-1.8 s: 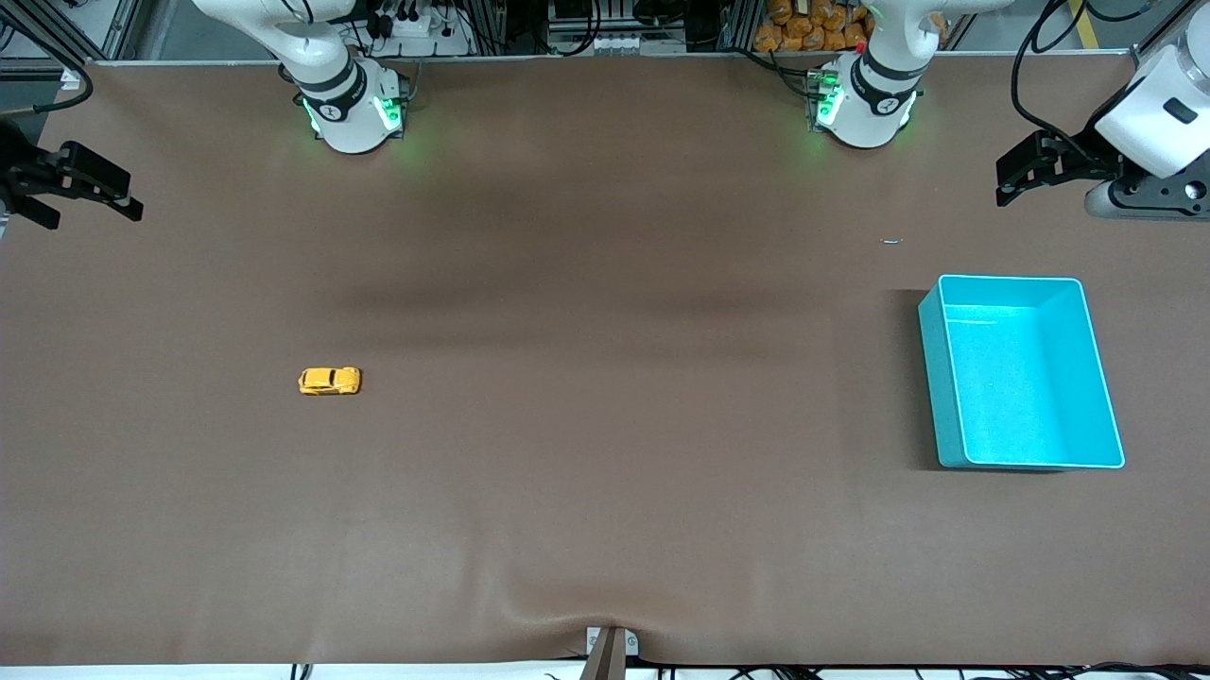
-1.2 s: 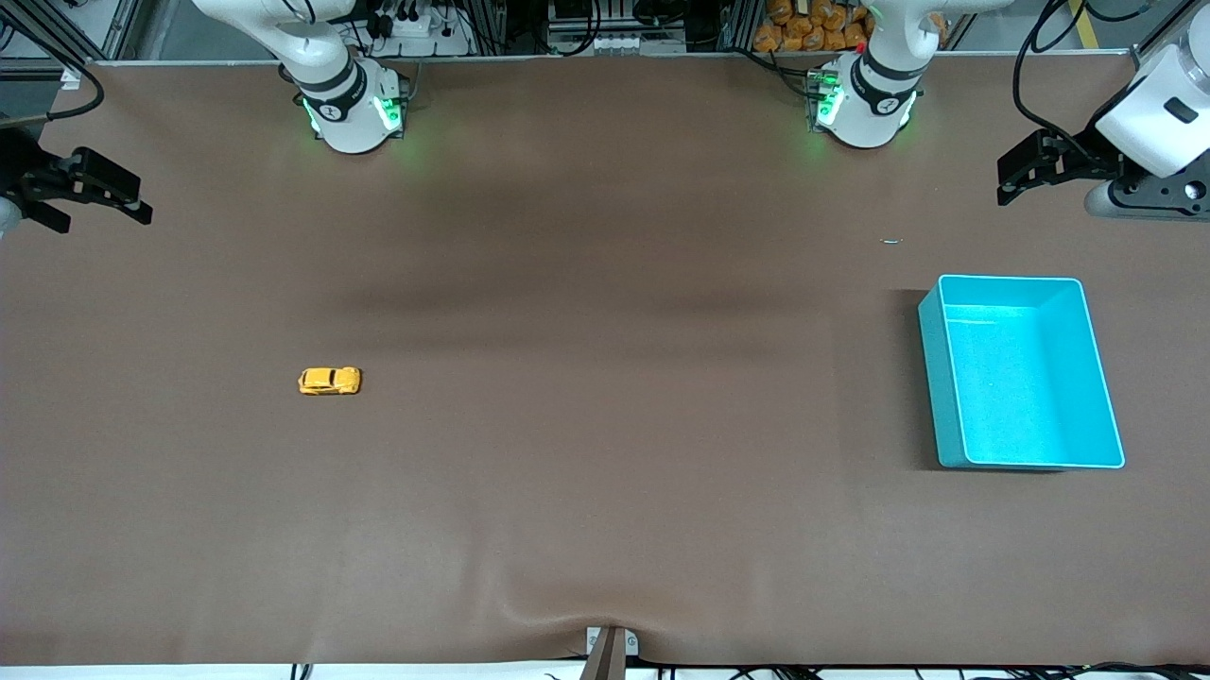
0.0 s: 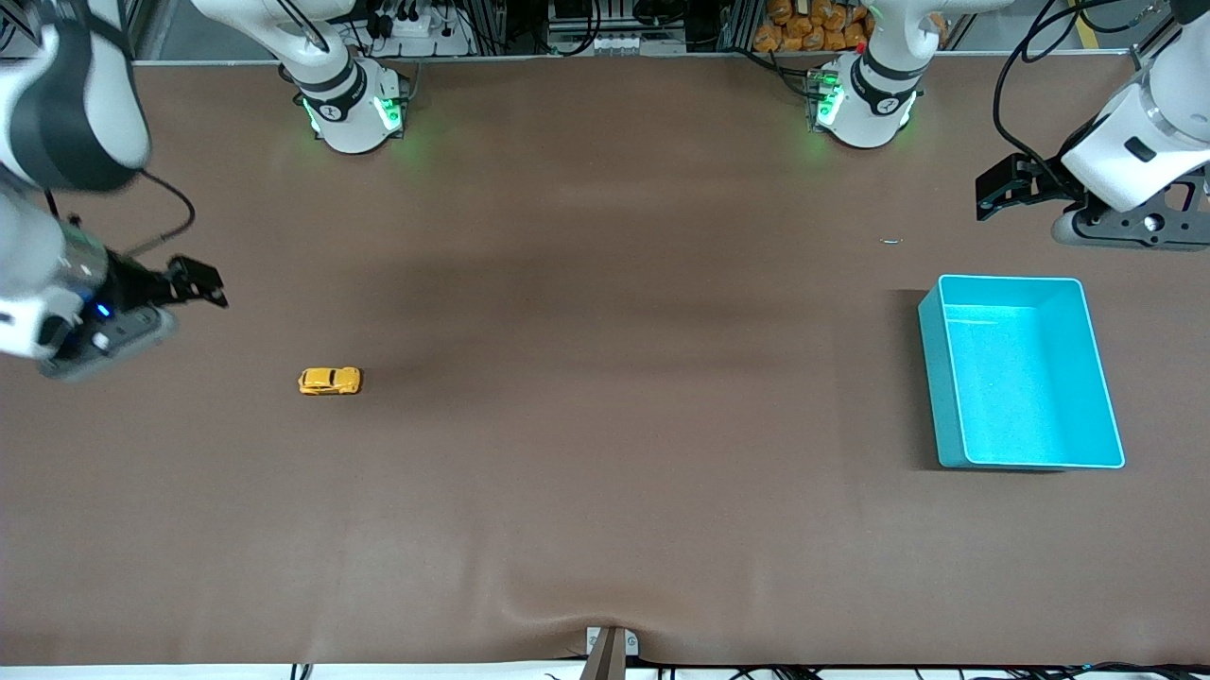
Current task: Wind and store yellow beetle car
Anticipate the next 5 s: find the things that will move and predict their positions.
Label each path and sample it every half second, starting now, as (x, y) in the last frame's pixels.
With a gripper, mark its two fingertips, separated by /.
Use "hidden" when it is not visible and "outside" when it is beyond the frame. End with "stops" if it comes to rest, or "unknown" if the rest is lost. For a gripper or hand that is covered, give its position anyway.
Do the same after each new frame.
yellow beetle toy car: (329, 382) (329, 382) (329, 382) (329, 382) (329, 382) (329, 382) (329, 380) (325, 380) (315, 379) (300, 378) (278, 377)
robot's left gripper: (982, 214)/(1061, 219) (954, 228)/(1027, 234) (922, 253)/(988, 256) (916, 257)/(981, 253) (906, 262)/(967, 252) (898, 277)/(955, 260) (887, 298)/(939, 274) (875, 311)/(923, 282) (866, 325)/(909, 289) (861, 333)/(901, 295) (860, 342)/(896, 300)
robot's right gripper: (158, 334)/(220, 302) (241, 389)/(273, 339) (294, 400)/(302, 348) (306, 402)/(311, 352) (313, 398)/(318, 350) (316, 395)/(321, 354) (319, 390)/(323, 360) (317, 387)/(320, 364) (305, 387)/(309, 364) (290, 386)/(293, 364) (265, 385)/(268, 363)

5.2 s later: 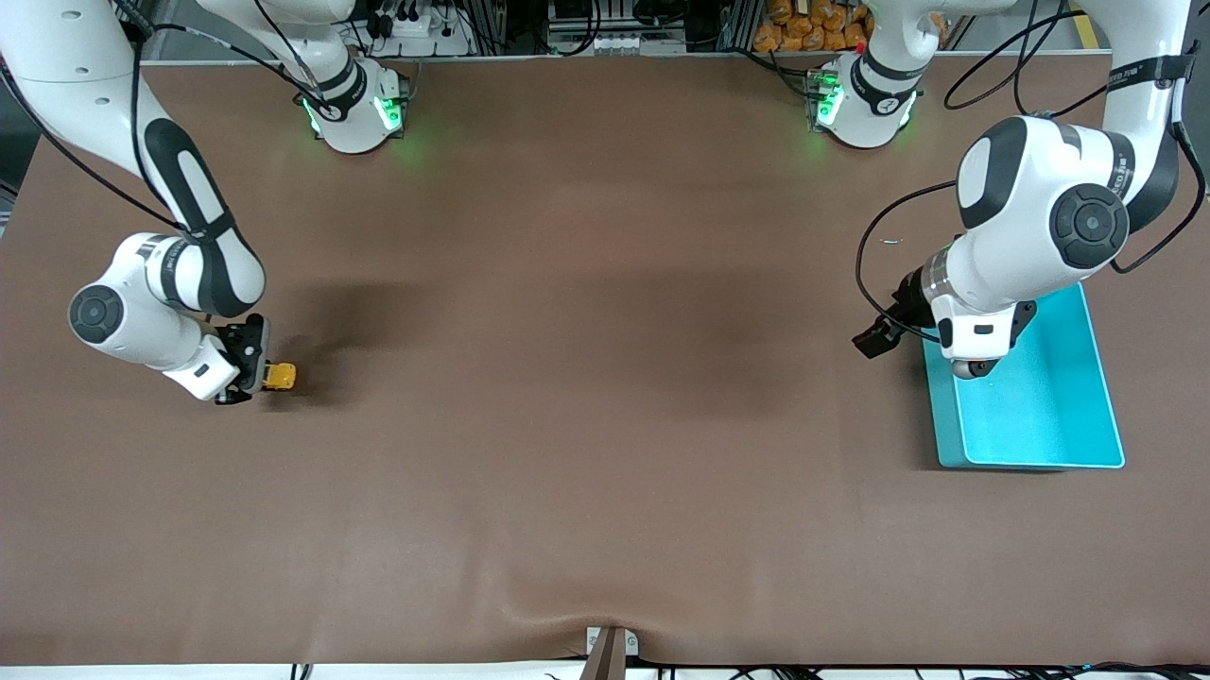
yellow beetle toy car: (267, 376) (245, 376) (232, 374) (226, 372) (223, 370) (305, 391) (524, 438) (808, 476) (1002, 489) (1064, 491) (1126, 493)
robot's left gripper: (860, 341)/(895, 300) (861, 345)/(895, 302) (855, 352)/(886, 307) (854, 355)/(884, 310) (854, 356)/(884, 311) (854, 357)/(884, 311) (854, 357)/(883, 312) (859, 365)/(885, 318) (860, 370)/(883, 321) (909, 384)/(925, 332) (1102, 389)/(1094, 331)
robot's right gripper: (254, 384)/(257, 362) (232, 384)/(235, 362) (219, 384)/(224, 358) (206, 381)/(210, 350) (189, 372)/(196, 334) (167, 381)/(176, 336) (182, 389)/(190, 344) (192, 399)/(199, 353) (190, 401)/(198, 355) (198, 408)/(207, 362) (221, 429)/(233, 381)

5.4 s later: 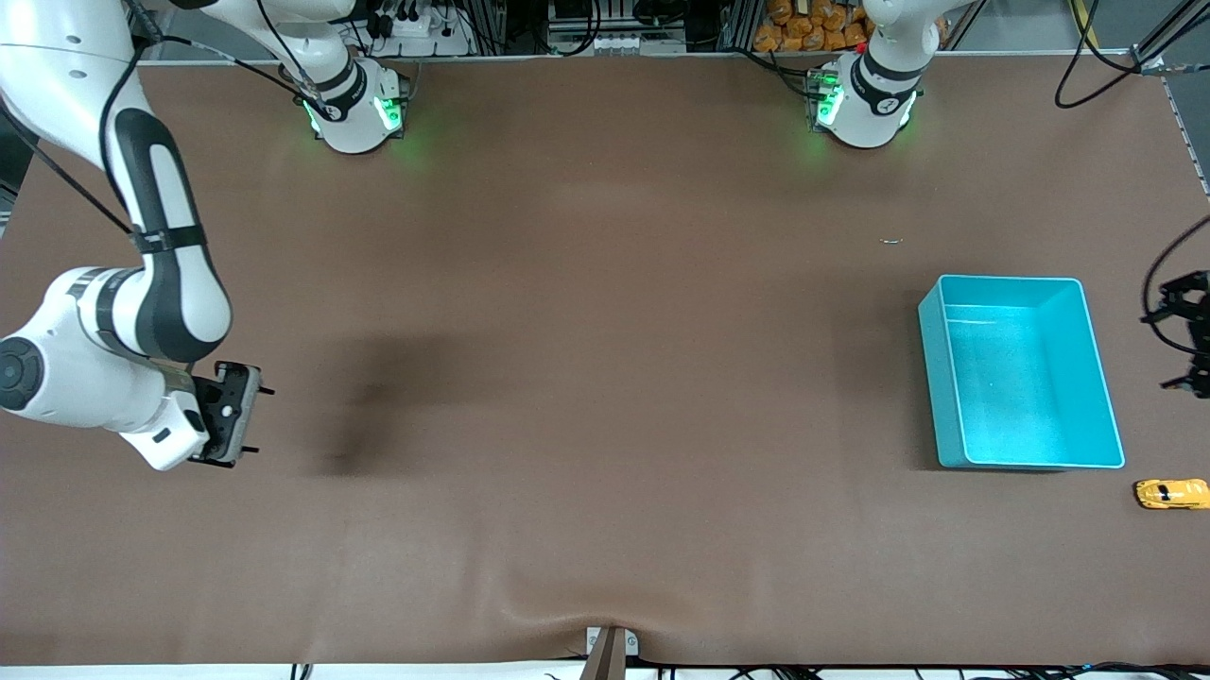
yellow beetle toy car: (1172, 495) (1172, 495) (1172, 495) (1172, 495) (1172, 495) (1173, 493) (1174, 487) (1185, 495) (1208, 486) (1188, 456) (1136, 432)
robot's left gripper: (1168, 385)/(1147, 325) outside/(1194, 389) outside/(1199, 422) outside/(1191, 444) (1207, 506)/(1188, 456) (1194, 508)/(1178, 460) (1185, 505)/(1174, 468) (1201, 506)/(1193, 481) outside (1201, 468)/(1208, 447) (1098, 439)/(1120, 427)
robot's right gripper: (249, 445)/(263, 393) (271, 451)/(290, 395) (304, 447)/(327, 391) (321, 444)/(349, 390) (329, 443)/(357, 390) (332, 442)/(361, 389) (330, 444)/(361, 391) (293, 416)/(344, 373) (152, 326)/(214, 293) (45, 267)/(119, 241) (43, 257)/(120, 246)

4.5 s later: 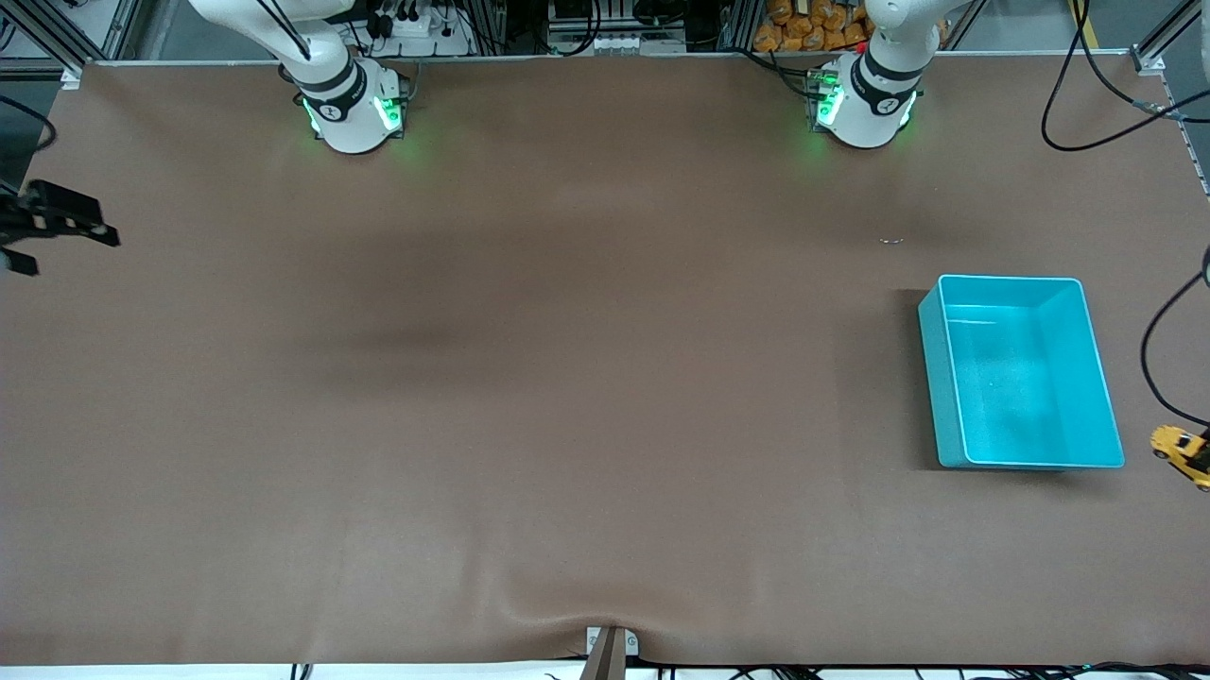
yellow beetle toy car: (1187, 455) (1134, 431) (1082, 408) (1034, 388) (1019, 393) (1004, 397) (993, 397) stops
robot's left gripper: (1199, 468)/(1208, 447) (1096, 438)/(1118, 426) (1055, 405)/(1083, 402) (1024, 377)/(1051, 378) (1017, 384)/(1043, 385) (998, 392)/(1022, 393) (992, 390)/(1042, 392) (1017, 390)/(1076, 392) (1012, 365)/(1076, 367) (987, 307)/(1059, 307) (976, 249)/(1055, 252)
robot's right gripper: (42, 266)/(117, 240) (45, 257)/(122, 246) (86, 257)/(160, 245) (70, 253)/(145, 243) (79, 255)/(154, 243) stops

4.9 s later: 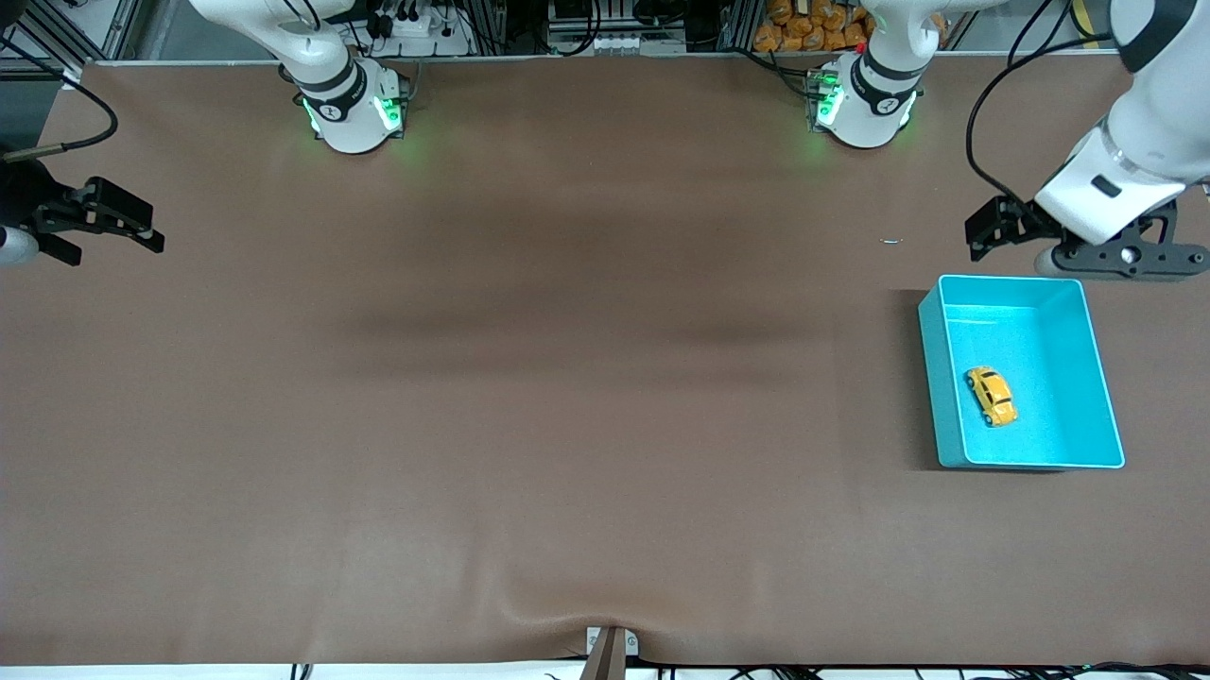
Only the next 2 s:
robot's left gripper: (976, 254)/(1055, 258) (974, 223)/(1054, 228) (981, 205)/(1063, 211) stops

